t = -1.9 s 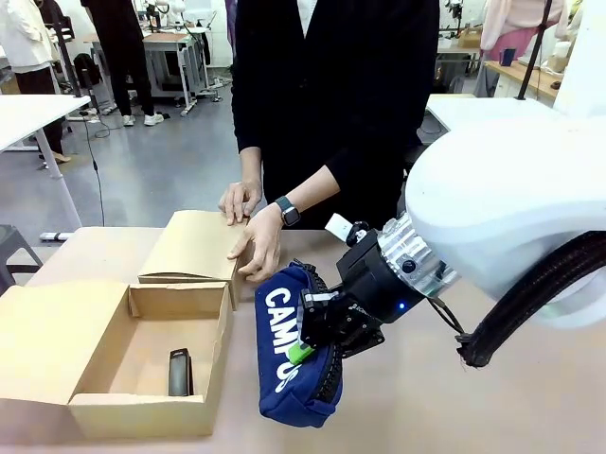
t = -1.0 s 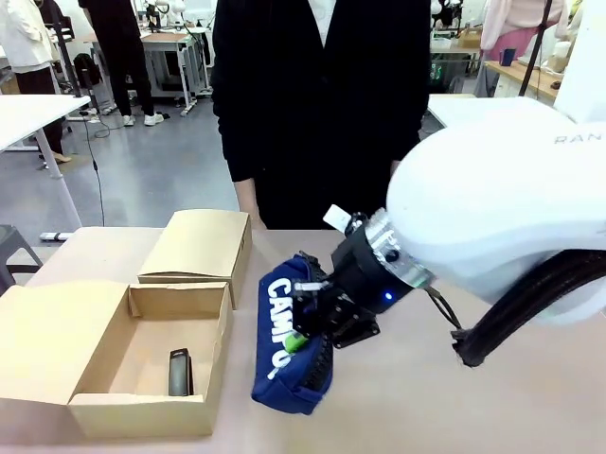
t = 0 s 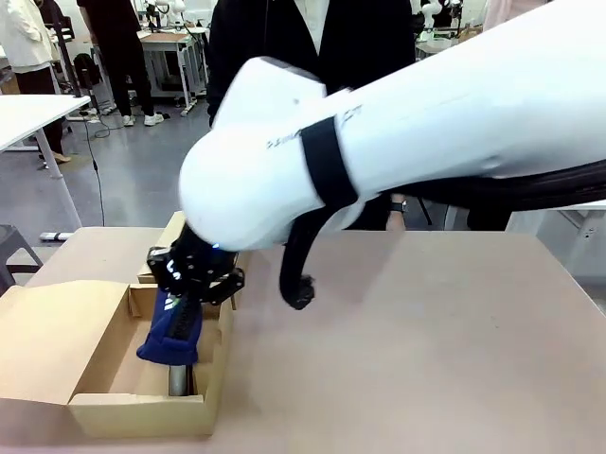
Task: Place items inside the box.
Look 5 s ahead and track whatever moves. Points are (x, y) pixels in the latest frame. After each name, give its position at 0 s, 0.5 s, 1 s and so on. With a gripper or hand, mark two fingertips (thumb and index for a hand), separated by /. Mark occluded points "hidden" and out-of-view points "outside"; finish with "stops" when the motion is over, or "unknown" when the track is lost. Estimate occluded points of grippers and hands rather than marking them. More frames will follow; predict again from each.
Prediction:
blue zippered pencil case: (178, 307) (165, 321) (152, 334) (160, 343) stops
hand on the right: (386, 240)/(392, 254) outside outside outside outside outside outside (406, 237)/(412, 253) outside outside outside
robot's right gripper: (175, 305)/(170, 304) (146, 314)/(141, 314) (148, 335)/(143, 334) (152, 348)/(147, 348) (176, 349)/(125, 347) (179, 349)/(122, 347) (179, 328)/(120, 322) (243, 314)/(184, 307) (332, 329)/(290, 305) (314, 316)/(270, 291) (415, 229)/(395, 182)

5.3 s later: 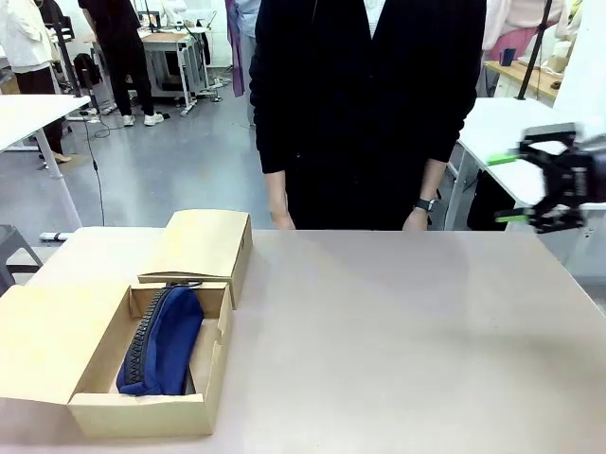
hand on the left: (295, 236)/(289, 251) (295, 236)/(289, 251) (297, 235)/(290, 250) (300, 235)/(294, 250) (300, 235)/(294, 250) (297, 237)/(290, 252) (293, 239)/(286, 254) (288, 241)/(282, 257) stops
robot's left gripper: outside outside outside outside outside outside outside outside outside outside outside/(3, 319)
robot's right gripper: (498, 215)/(495, 163) (568, 257)/(576, 206) (561, 249)/(571, 196) stops

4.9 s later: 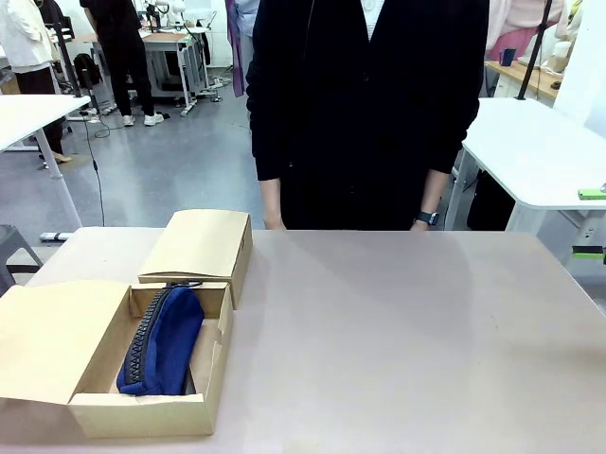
cardboard box with hinged lid: (119, 354) (119, 353) (117, 349) (116, 341) (119, 336) (135, 342) (151, 350) stops
robot's left gripper: outside (11, 348)/(28, 305) (12, 318)/(23, 276) outside/(5, 230) (15, 272)/(31, 222) (53, 270)/(79, 220) (116, 311)/(153, 264) (157, 349)/(191, 306) (170, 363)/(203, 322) (141, 322)/(177, 279) (59, 267)/(88, 245)

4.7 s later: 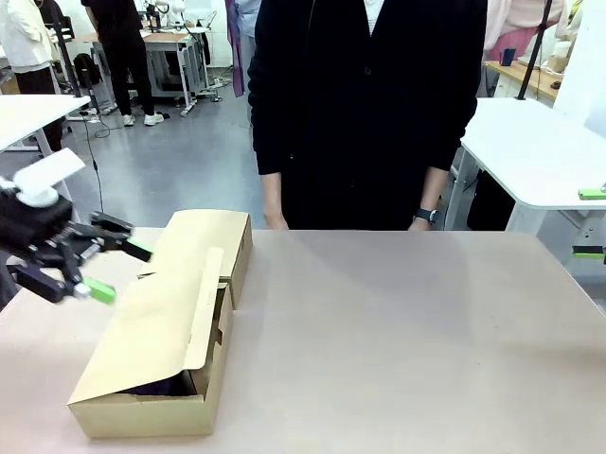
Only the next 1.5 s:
robot's left gripper: (108, 286)/(143, 246) (21, 278)/(64, 274) (12, 231)/(29, 250) (22, 238)/(47, 257)

